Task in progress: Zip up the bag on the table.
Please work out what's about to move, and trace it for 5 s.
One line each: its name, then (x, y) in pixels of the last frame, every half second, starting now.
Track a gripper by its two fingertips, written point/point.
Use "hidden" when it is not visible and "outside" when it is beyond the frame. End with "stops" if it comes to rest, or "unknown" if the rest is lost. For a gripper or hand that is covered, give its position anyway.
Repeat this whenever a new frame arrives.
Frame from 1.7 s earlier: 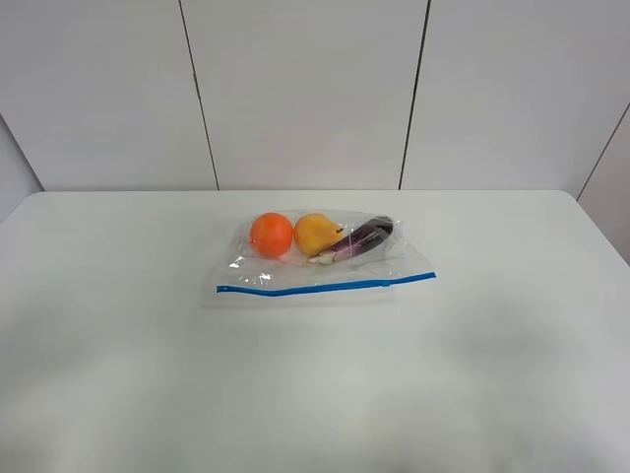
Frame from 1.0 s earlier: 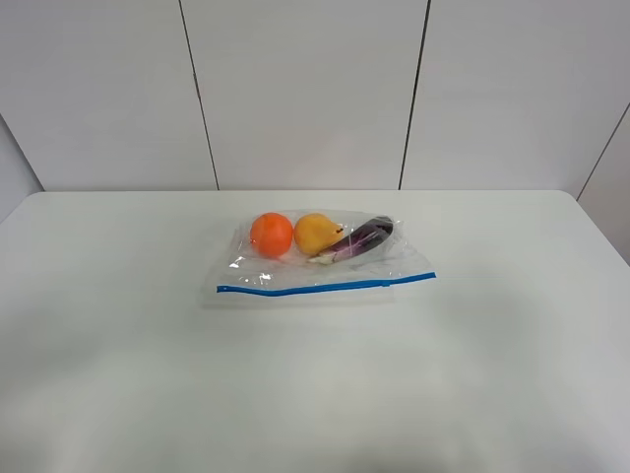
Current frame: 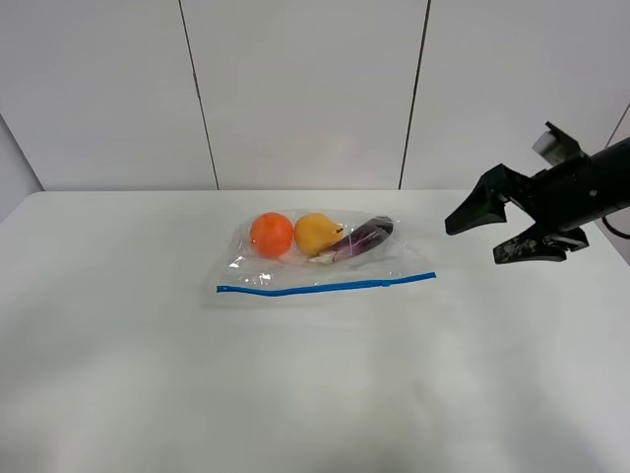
clear zip bag with blue zipper: (321, 252) (321, 252) (321, 252) (321, 252) (321, 252) (321, 252) (320, 250) (319, 249) (312, 242) (303, 234) (299, 231)
orange: (272, 235) (272, 235) (272, 235) (272, 235) (272, 235) (272, 234) (271, 234) (271, 233) (271, 227) (272, 219) (272, 218)
purple eggplant: (356, 241) (356, 241) (356, 241) (356, 241) (356, 241) (356, 241) (356, 241) (356, 241) (350, 246) (343, 252) (341, 254)
right gripper: (448, 230)/(495, 257) (431, 239)/(467, 271) (413, 249)/(438, 285) (414, 256)/(433, 285) (414, 263)/(429, 286) (415, 268)/(425, 286) (416, 268)/(423, 282) (417, 268)/(421, 278) (401, 251)/(403, 261) (380, 230)/(382, 241) (373, 225)/(375, 236)

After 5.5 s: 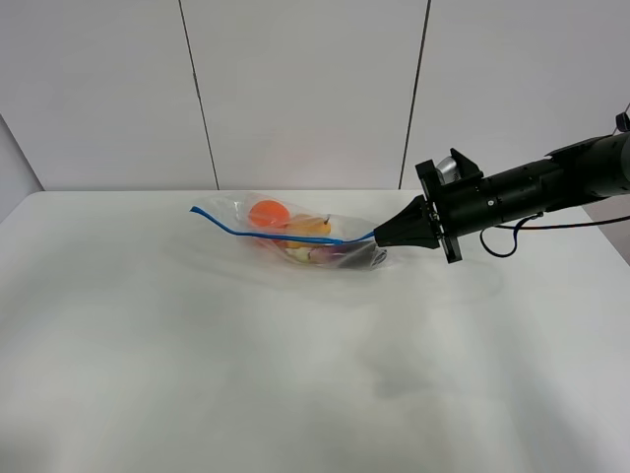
left gripper: outside (77, 140)/(77, 158) (156, 130)/(167, 167) (207, 119)/(228, 197) (282, 146)/(298, 226) (319, 205)/(325, 280) (330, 220)/(335, 277) (337, 228)/(341, 265) (337, 234)/(340, 252) (337, 238)/(339, 245) (337, 238)/(339, 245)

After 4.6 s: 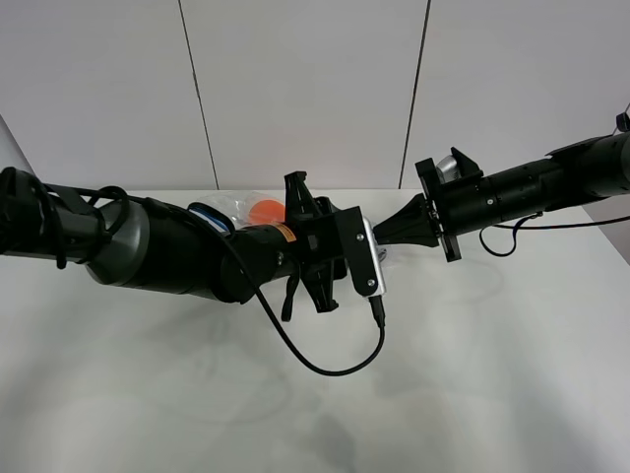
orange: (269, 221) (269, 221) (269, 221) (269, 221) (269, 221) (273, 217) (280, 213) (275, 213) (271, 214) stops
left gripper: (337, 238)/(339, 245) (337, 238)/(339, 244) (335, 238)/(337, 244) (333, 238)/(335, 244) (333, 238)/(335, 244) (318, 226)/(320, 232) (277, 206)/(279, 212) (237, 199)/(239, 204) (212, 195)/(214, 200) (202, 196)/(204, 202) (178, 198)/(179, 204)

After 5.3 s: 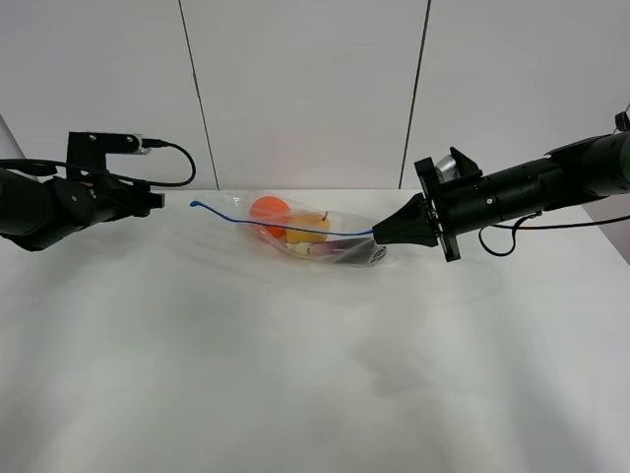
clear zip bag with blue zipper: (297, 229) (299, 230) (299, 230) (299, 230) (299, 230) (299, 230) (298, 234) (297, 246) (295, 258) (293, 266) (293, 266)
left gripper: (162, 197)/(162, 205) (194, 203)/(192, 211) (157, 214)/(130, 220) (119, 225)/(67, 228) (55, 275)/(15, 276) (4, 349)/(0, 349) outside outside outside outside outside
right gripper: (373, 230)/(376, 240) (373, 230)/(376, 240) (373, 230)/(376, 240) (373, 230)/(376, 240) (373, 230)/(376, 241) (373, 231)/(376, 242) (387, 230)/(398, 239) (421, 223)/(450, 228) (454, 217)/(502, 218) (487, 210)/(550, 207) (531, 246)/(595, 243)

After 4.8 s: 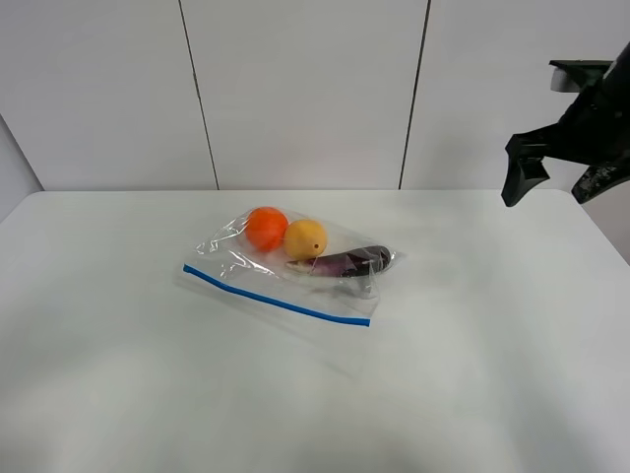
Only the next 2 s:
right gripper: (508, 204)/(578, 200) (579, 332)/(628, 332) (615, 375)/(628, 375) outside outside

